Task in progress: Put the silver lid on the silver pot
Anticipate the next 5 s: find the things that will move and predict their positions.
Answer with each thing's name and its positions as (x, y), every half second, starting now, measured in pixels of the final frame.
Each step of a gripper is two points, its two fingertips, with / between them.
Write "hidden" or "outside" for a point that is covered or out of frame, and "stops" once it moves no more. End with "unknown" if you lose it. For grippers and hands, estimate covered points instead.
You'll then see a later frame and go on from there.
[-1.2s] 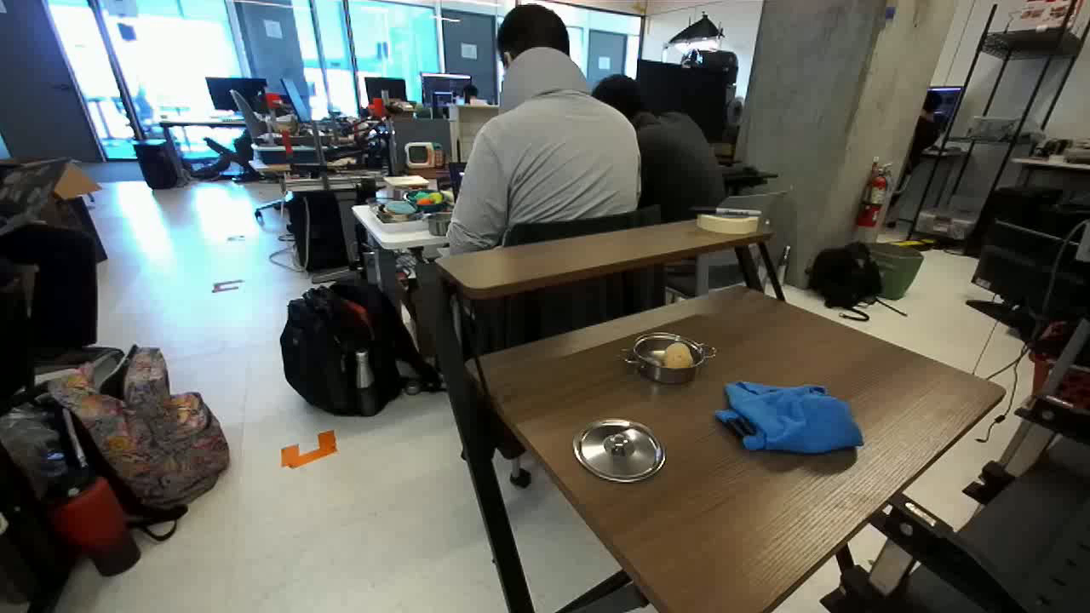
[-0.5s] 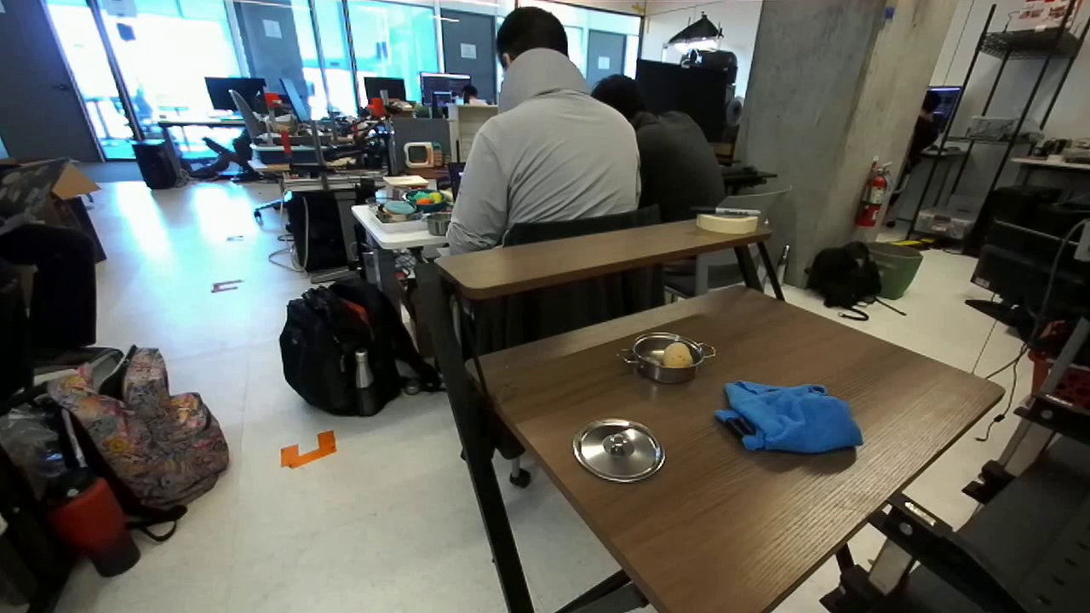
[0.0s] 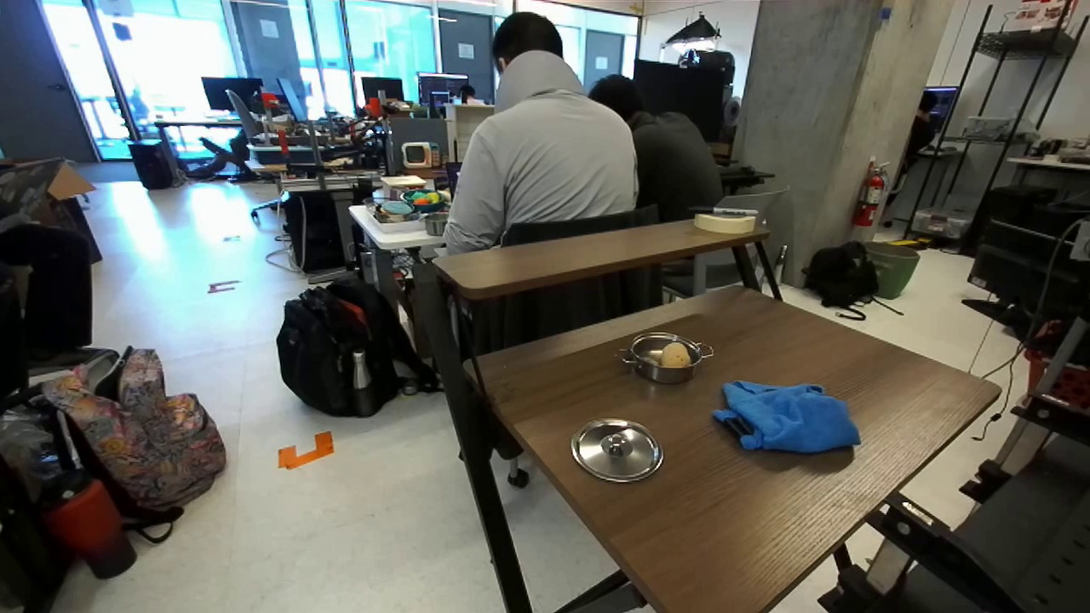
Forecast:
gripper: outside (958, 181)/(935, 239) (916, 216)/(894, 272) (896, 229)/(858, 279) (825, 330)/(796, 374) (755, 361)/(716, 401) (706, 396)/(646, 428) (682, 406)/(617, 432) (663, 418)/(604, 440) (648, 431)/(601, 449) (617, 434)/(602, 440)

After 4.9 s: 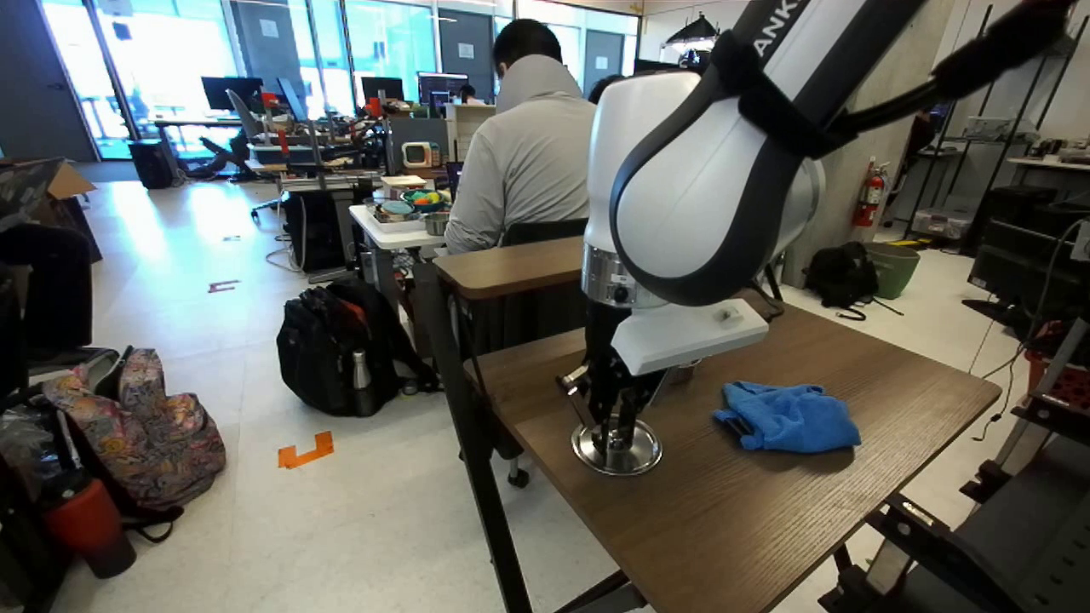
silver lid: (617, 446) (615, 442) (623, 407) (647, 377) (670, 348) (683, 329) (674, 334) (668, 339) (666, 347) stops
gripper: (624, 433)/(600, 442) (621, 432)/(607, 437) (628, 399)/(615, 403) (657, 341)/(644, 343) (685, 332)/(672, 333) (690, 323)/(677, 324) (681, 331)/(669, 331) (674, 328)/(662, 328) (675, 341)/(663, 342) (670, 342)/(658, 343) (666, 343)/(653, 344)

